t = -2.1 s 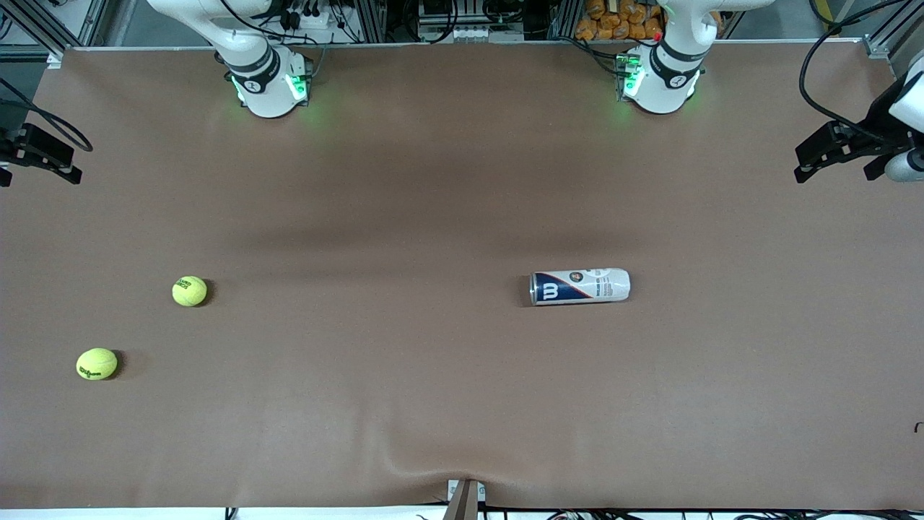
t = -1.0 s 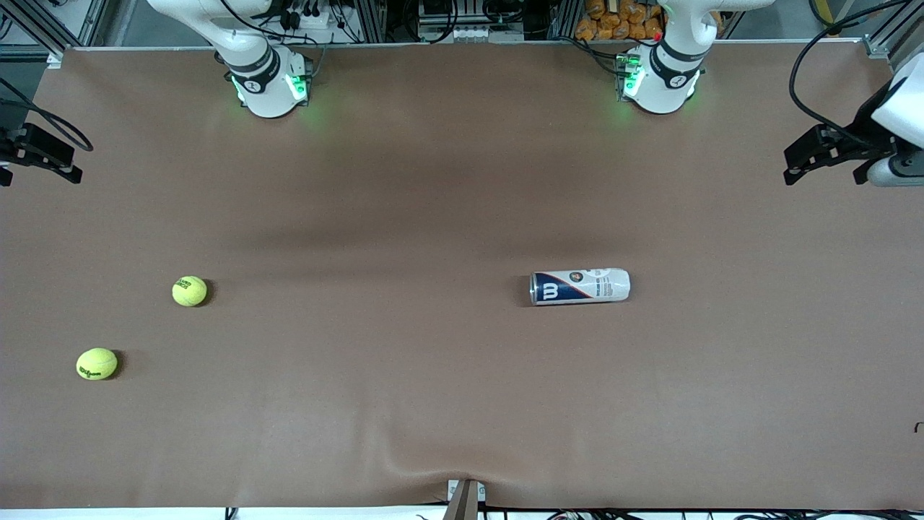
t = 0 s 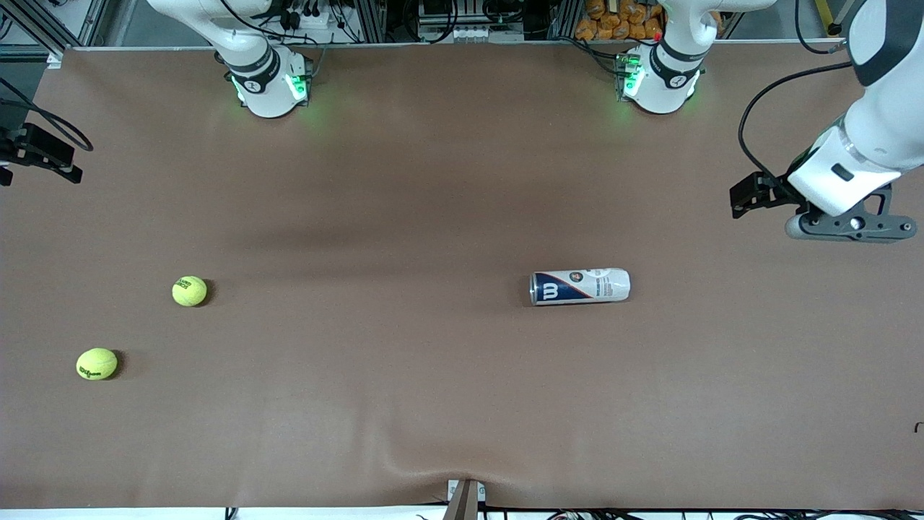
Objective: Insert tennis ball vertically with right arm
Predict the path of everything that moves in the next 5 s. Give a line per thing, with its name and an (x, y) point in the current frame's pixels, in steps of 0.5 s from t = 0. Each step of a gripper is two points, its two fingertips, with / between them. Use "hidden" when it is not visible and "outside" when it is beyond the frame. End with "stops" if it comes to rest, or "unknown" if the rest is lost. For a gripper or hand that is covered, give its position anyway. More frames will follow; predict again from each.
white and blue tennis ball can: (580, 286) (580, 286) (580, 286) (580, 286) (580, 286) (580, 286) (580, 286) (580, 286) (580, 286) (580, 286) (552, 291)
robot's left gripper: (736, 214)/(794, 217) (705, 227)/(761, 232) (651, 237)/(701, 251) (611, 250)/(649, 277) (605, 256)/(625, 292) (607, 259)/(621, 295) (603, 265)/(610, 301) (602, 265)/(609, 300) (603, 268)/(608, 299) (603, 272)/(608, 298) (598, 277)/(603, 300)

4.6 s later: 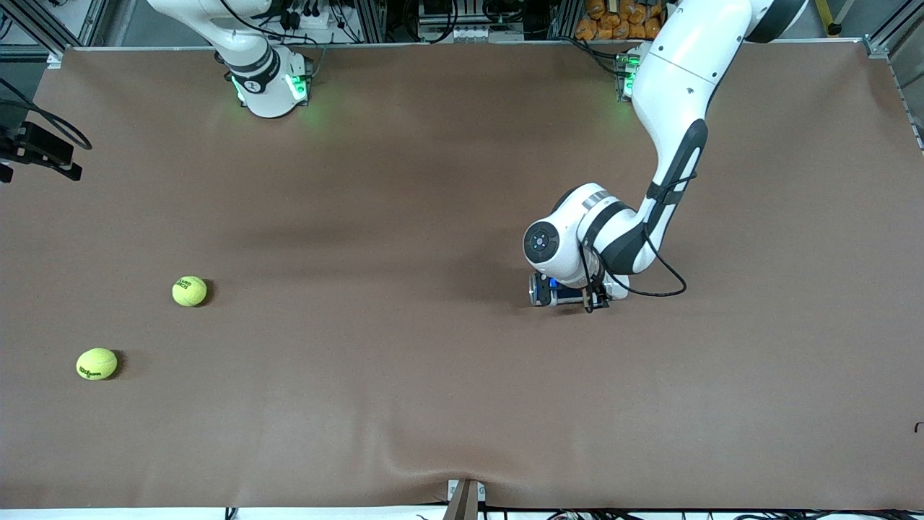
white and blue tennis ball can: (580, 286) (541, 294) (501, 301) (458, 306) (425, 304) (427, 301) (433, 304) (437, 305) stops
robot's left gripper: (603, 273)/(607, 297) (592, 279)/(596, 303) (550, 291)/(554, 315) (476, 307)/(484, 331) (432, 314)/(444, 336) (426, 310)/(440, 330) (432, 310)/(446, 330) (433, 308)/(451, 331) (437, 303)/(460, 332) (442, 305)/(466, 334) (438, 298)/(461, 328)
robot's right gripper: (13, 176)/(77, 175) (14, 176)/(78, 175) (14, 176)/(78, 175) (15, 176)/(78, 175) (3, 176)/(66, 176) outside/(38, 221) outside/(29, 285) (26, 328)/(69, 332) (33, 347)/(76, 350) (49, 366)/(93, 363) (49, 370)/(93, 368)

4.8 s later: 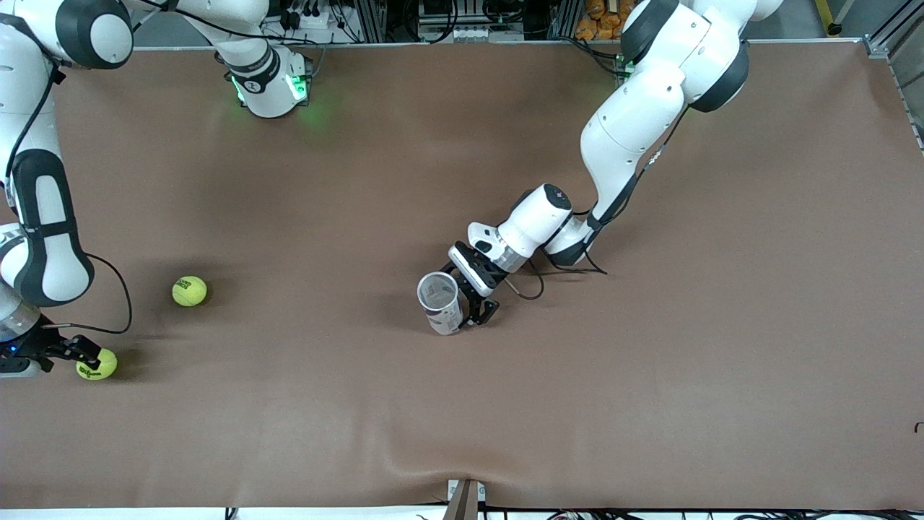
yellow tennis ball: (97, 364) (97, 364) (97, 364) (97, 364) (96, 361) (100, 348) (129, 325) (222, 321) (317, 321) (390, 303) (428, 297)
robot's right gripper: (48, 367)/(92, 365) (61, 369)/(105, 368) (63, 369)/(107, 368) (77, 371)/(108, 370) (83, 372)/(111, 369) (79, 353)/(104, 351) (114, 328)/(137, 335) (212, 317)/(233, 336) (309, 311)/(320, 340) (389, 294)/(396, 325) (421, 277)/(430, 306)

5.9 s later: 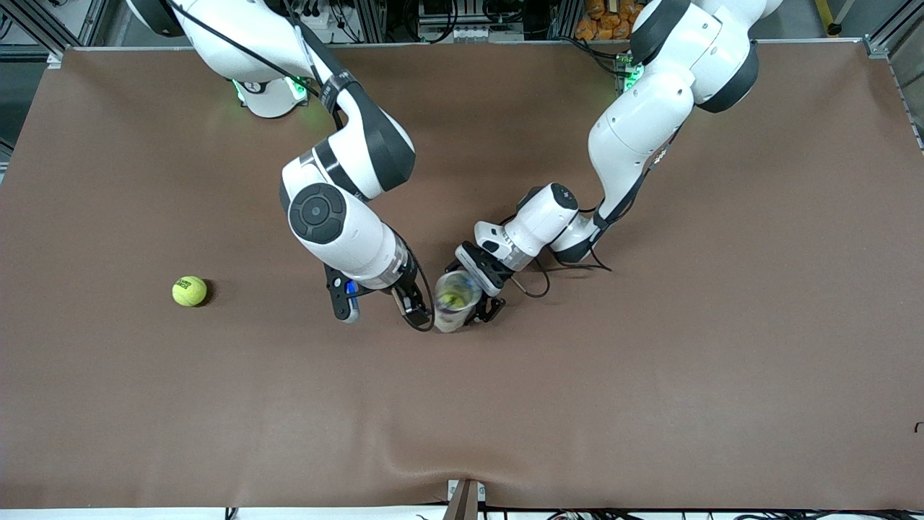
yellow tennis ball: (189, 290) (189, 290) hidden (189, 290) (189, 290) (189, 290) (187, 290) (183, 288) (238, 285) (310, 282) (383, 279)
robot's right gripper: (411, 270)/(424, 312) (364, 265)/(380, 310) (222, 279)/(254, 314) (162, 293)/(203, 310) (150, 295)/(189, 300) (161, 284)/(198, 287) (163, 290)/(200, 292) (175, 288)/(200, 289) (171, 291)/(197, 297) (270, 283)/(291, 302) (375, 272)/(390, 298)

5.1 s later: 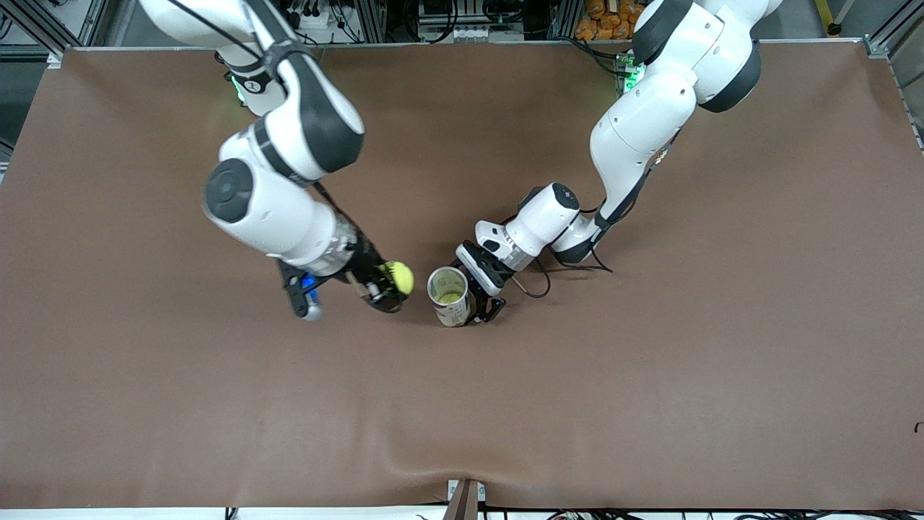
yellow tennis ball: (396, 279) (416, 284) (436, 289) (449, 292) (450, 295) stops
robot's left gripper: (443, 294)/(465, 324) (443, 293)/(466, 323) (445, 295)/(468, 324) (445, 294)/(468, 324) (445, 294)/(468, 324) (453, 295)/(475, 325) (481, 297)/(504, 328) (516, 315)/(543, 344) (574, 338)/(609, 365) (649, 360)/(694, 383) (750, 345)/(803, 361)
robot's right gripper: (390, 270)/(403, 297) (431, 272)/(443, 300) (439, 269)/(454, 298) (431, 263)/(451, 301) (362, 283)/(382, 324) (243, 306)/(273, 340) (100, 286)/(148, 301) (58, 240)/(112, 251) (64, 206)/(119, 213) (65, 203)/(122, 205) (36, 182)/(100, 185)

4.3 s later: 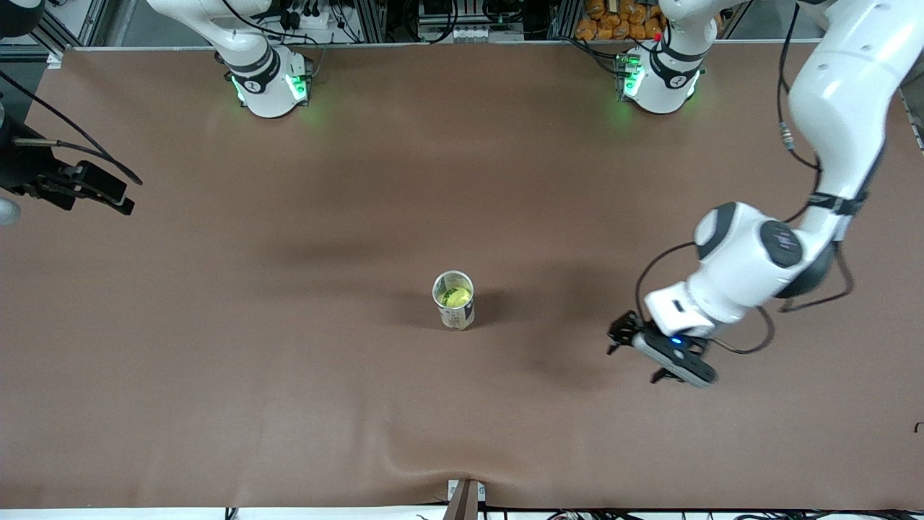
robot's left gripper: (610, 353)/(651, 379) (708, 360)/(758, 379) (777, 328)/(827, 339) (790, 299)/(841, 306) (824, 284)/(882, 281) (832, 260)/(896, 253) (821, 241)/(884, 233) (803, 226)/(866, 219) (798, 200)/(859, 192) (800, 186)/(860, 178) (808, 174)/(867, 166)
robot's right gripper: (74, 205)/(128, 209) (41, 194)/(103, 197) (36, 178)/(100, 181) stops

